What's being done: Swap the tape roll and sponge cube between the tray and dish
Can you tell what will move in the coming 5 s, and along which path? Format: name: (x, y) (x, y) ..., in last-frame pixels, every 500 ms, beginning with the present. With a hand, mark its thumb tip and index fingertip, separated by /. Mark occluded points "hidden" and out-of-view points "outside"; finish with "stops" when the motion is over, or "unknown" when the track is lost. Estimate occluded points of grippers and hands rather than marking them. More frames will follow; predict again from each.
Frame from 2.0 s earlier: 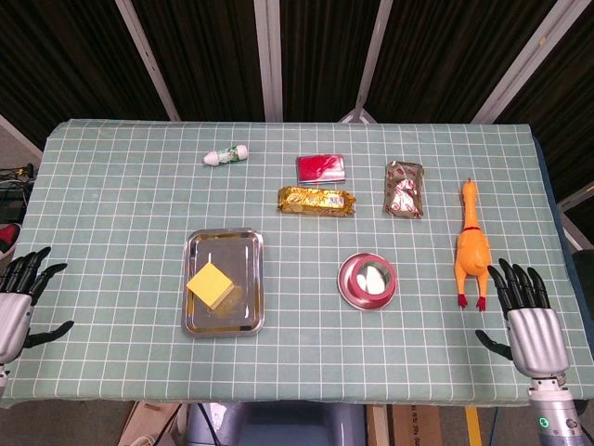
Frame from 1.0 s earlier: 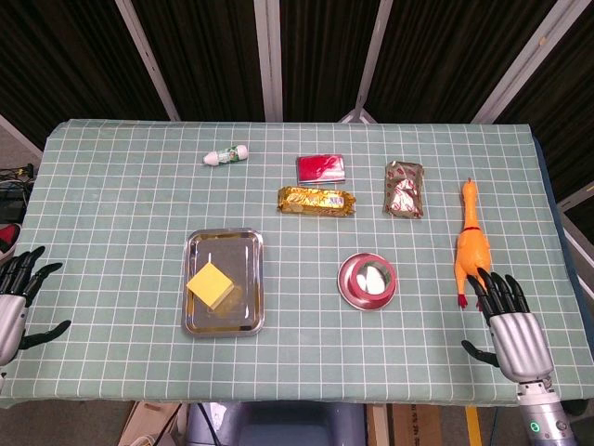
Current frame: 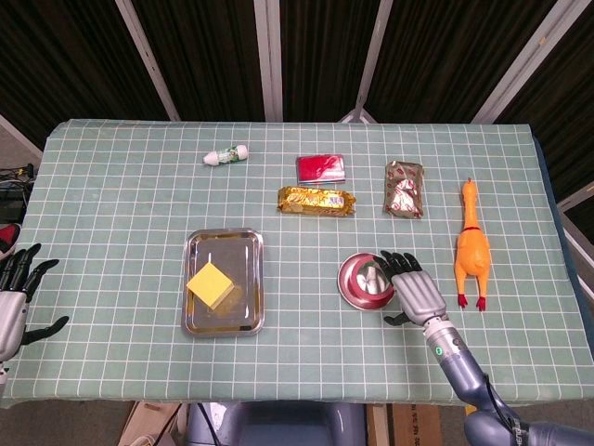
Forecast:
red tape roll: (373, 278) (371, 280) (364, 279) (342, 261) (315, 251) (309, 246) stops
yellow sponge cube: (210, 285) (210, 285) (210, 285) (210, 285) (210, 285) (210, 285) (210, 285) (210, 285) (210, 286) (212, 286) (244, 293)
left robot hand: (68, 318)/(58, 261) (67, 317)/(56, 260) (65, 316)/(55, 259) (62, 314)/(50, 258) (59, 311)/(46, 255) (67, 312)/(57, 256) (102, 309)/(104, 252) (162, 306)/(182, 254) (200, 313)/(227, 266) (218, 310)/(240, 275) (252, 314)/(270, 288)
right robot hand: (385, 319)/(374, 257) (374, 313)/(364, 256) (365, 305)/(352, 254) (348, 286)/(332, 237) (317, 275)/(303, 227) (319, 274)/(302, 219) (379, 301)/(368, 236) (439, 340)/(444, 272) (455, 348)/(466, 281) (454, 346)/(467, 279) (457, 343)/(472, 277)

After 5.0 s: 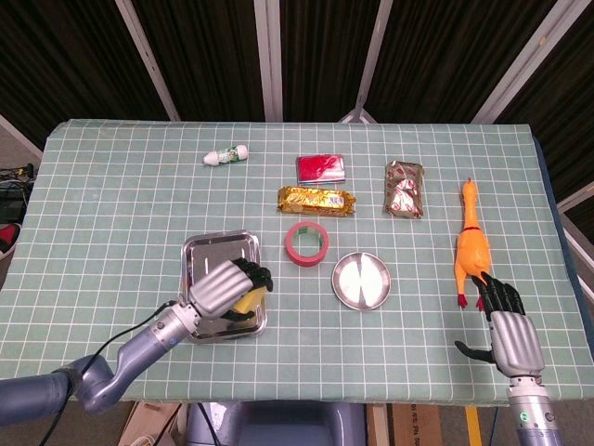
red tape roll: (306, 243) (306, 243) (306, 243) (306, 243) (306, 243) (306, 243) (306, 243) (306, 245) (290, 242) (230, 258) (222, 272)
yellow sponge cube: (244, 293) (302, 310) (314, 307) stops
left robot hand: (252, 314)/(270, 288) (306, 334)/(327, 311) (308, 342)/(342, 312) (309, 321)/(346, 282) (296, 268)/(325, 224) (300, 264)/(322, 222) (308, 275)/(332, 234) (311, 275)/(332, 242) (295, 266)/(314, 237) (230, 275)/(253, 251) (223, 298)/(246, 265)
right robot hand: (457, 343)/(472, 277) (461, 340)/(481, 275) (464, 338)/(485, 272) (466, 337)/(487, 272) (470, 336)/(490, 273) stops

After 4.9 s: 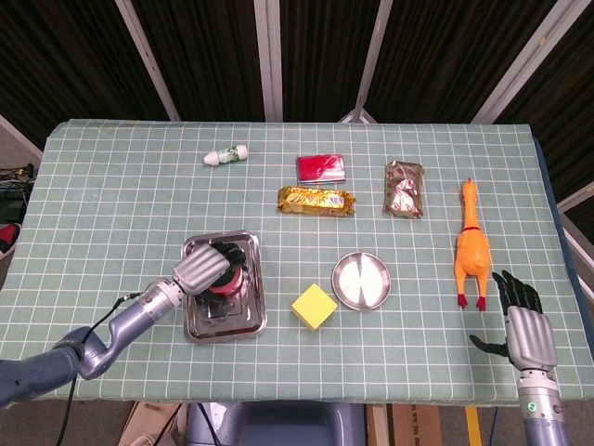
yellow sponge cube: (314, 307) (314, 307) (314, 307) (314, 307) (315, 307) (319, 306) (326, 292) (345, 275) (360, 272) (367, 274) (368, 274)
left robot hand: (224, 298)/(243, 266) (209, 298)/(236, 259) (155, 296)/(165, 247) (134, 299)/(139, 249) (121, 300)/(123, 250) (122, 301)/(123, 251) (120, 300)/(121, 250) stops
right robot hand: (471, 336)/(493, 274) (463, 335)/(482, 272) (419, 335)/(421, 270) (348, 334)/(329, 274) (305, 332)/(276, 277) (309, 330)/(283, 281) (316, 315)/(293, 267) (334, 298)/(315, 249) (350, 294)/(331, 246) (357, 298)/(336, 245) (379, 302)/(362, 241)

